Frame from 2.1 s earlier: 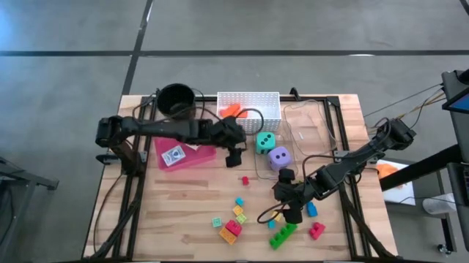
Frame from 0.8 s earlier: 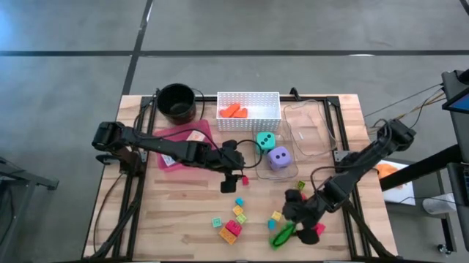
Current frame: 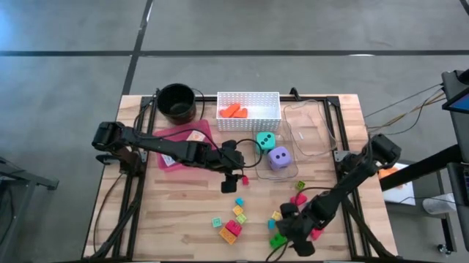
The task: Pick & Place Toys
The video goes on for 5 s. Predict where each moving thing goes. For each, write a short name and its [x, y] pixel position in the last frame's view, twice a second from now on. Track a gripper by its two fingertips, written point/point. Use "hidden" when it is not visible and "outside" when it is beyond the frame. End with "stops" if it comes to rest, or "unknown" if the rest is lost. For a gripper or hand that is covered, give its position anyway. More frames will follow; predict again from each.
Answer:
long green building block: [283, 235] [283, 235] [283, 235] [283, 235] [283, 235] [283, 235] [283, 235] [281, 235] [278, 236] [272, 240] [255, 185]
robot's left gripper: [245, 164]/[245, 176] [245, 164]/[245, 175] [245, 164]/[245, 175] [245, 164]/[245, 175] [245, 164]/[245, 175] [245, 164]/[245, 175] [244, 164]/[245, 175] [244, 164]/[245, 175] [236, 156]/[237, 168] [227, 137]/[232, 149] [221, 132]/[227, 143]
robot's right gripper: [290, 248]/[282, 228] [287, 245]/[281, 225] [286, 246]/[281, 225] [286, 246]/[280, 226] [285, 245]/[279, 225] [285, 245]/[279, 225] [284, 245]/[279, 226] [283, 243]/[280, 230] [282, 242]/[279, 232] [273, 245]/[270, 235] [257, 188]/[256, 179]

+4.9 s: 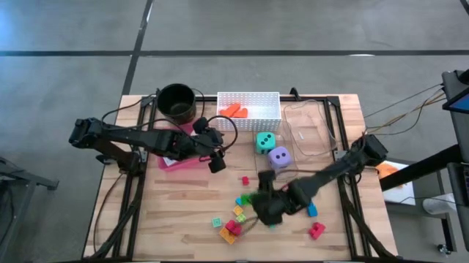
long green building block: [255, 198] [257, 134] [257, 105] [259, 108] [260, 110] stops
robot's left gripper: [224, 134]/[229, 146] [206, 124]/[214, 134] [206, 123]/[214, 133] [206, 123]/[214, 133] [205, 121]/[214, 131] [206, 121]/[214, 131] [207, 121]/[215, 130] [213, 128]/[221, 137] [218, 128]/[226, 138] stops
robot's right gripper: [258, 199]/[257, 190] [260, 137]/[262, 128] [258, 110]/[260, 102] [257, 114]/[259, 105] [255, 110]/[258, 97] [269, 122]/[274, 108] [279, 176]/[283, 161] [294, 199]/[303, 188] [299, 207]/[309, 197] [300, 212]/[303, 197] [300, 206]/[300, 191]

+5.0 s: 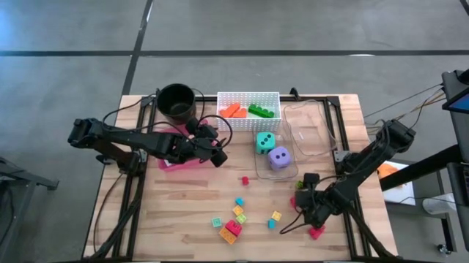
red building block: [298, 199] [298, 199] [298, 199] [296, 199] [294, 199] [293, 201] [291, 202] [289, 204] [269, 189] [248, 140] [251, 106]
robot's left gripper: [218, 128]/[226, 137] [218, 128]/[226, 137] [218, 129]/[226, 137] [216, 139]/[222, 148] [211, 139]/[218, 149] stops
robot's right gripper: [300, 206]/[300, 191] [299, 206]/[298, 195] [299, 203]/[298, 196] [295, 204]/[294, 196] [291, 206]/[290, 198] [288, 202]/[288, 194] [289, 202]/[289, 196] [285, 209]/[285, 203] [264, 199]/[263, 192] [241, 136]/[243, 129] [243, 107]/[244, 102]

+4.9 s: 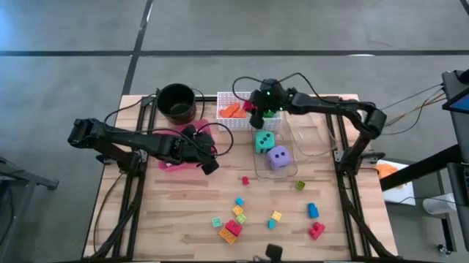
red building block: [251, 106] hidden hidden hidden hidden [260, 115] stops
orange building block: [228, 235] [228, 235] [228, 235] [228, 235] [228, 235] [228, 235] [228, 235] [228, 235] [227, 236] [228, 242] [228, 248]
robot's left gripper: [209, 140]/[216, 149] [209, 140]/[216, 148] [214, 146]/[220, 155] [222, 165]/[226, 175] [225, 188]/[226, 199] [233, 192]/[234, 204] [239, 207]/[237, 219] [231, 220]/[228, 232] [231, 218]/[228, 229] [234, 219]/[231, 231] [234, 221]/[232, 230]
robot's right gripper: [244, 110]/[246, 105] [245, 115]/[247, 108] [247, 113]/[249, 106] [259, 128]/[260, 120] [275, 174]/[272, 164] [281, 209]/[276, 200] [276, 215]/[270, 206] stops

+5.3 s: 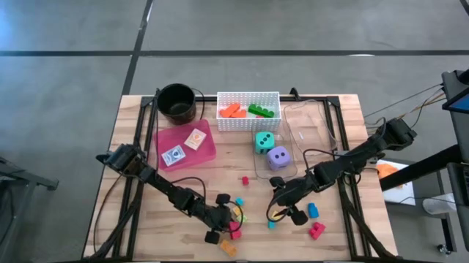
red building block: [234, 230] [238, 218] [241, 206] [245, 166] [249, 107] [254, 113] [253, 113] [249, 115] hidden [251, 114] [251, 114]
robot's left gripper: [234, 223]/[232, 228] [236, 218]/[236, 218] [239, 210]/[239, 210] [241, 151]/[241, 151] [245, 104]/[245, 104] [249, 110]/[249, 110] [248, 107]/[248, 107] [245, 109]/[246, 110] [244, 101]/[248, 107] [237, 98]/[241, 104] [232, 106]/[236, 111]
robot's right gripper: [274, 217]/[269, 208] [274, 217]/[269, 208] [274, 217]/[269, 208] [274, 217]/[269, 208] [275, 216]/[269, 207] [274, 215]/[269, 206] [274, 215]/[269, 206] [274, 215]/[269, 206] [266, 202]/[263, 192] [270, 200]/[268, 190] [283, 207]/[286, 199]

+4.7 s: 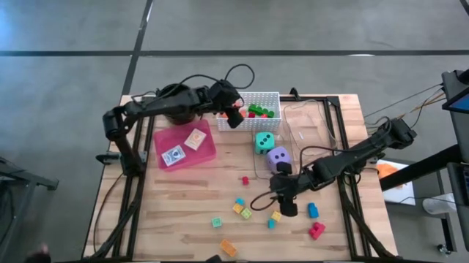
robot's left gripper: [235, 102]/[239, 108] [231, 109]/[235, 115] stops
robot's right gripper: [271, 199]/[270, 189] [292, 217]/[296, 210] [310, 226]/[317, 221] [310, 216]/[317, 212] [309, 215]/[318, 212] [311, 215]/[319, 213] [310, 215]/[319, 212] [308, 214]/[316, 211] [304, 216]/[312, 213] stops

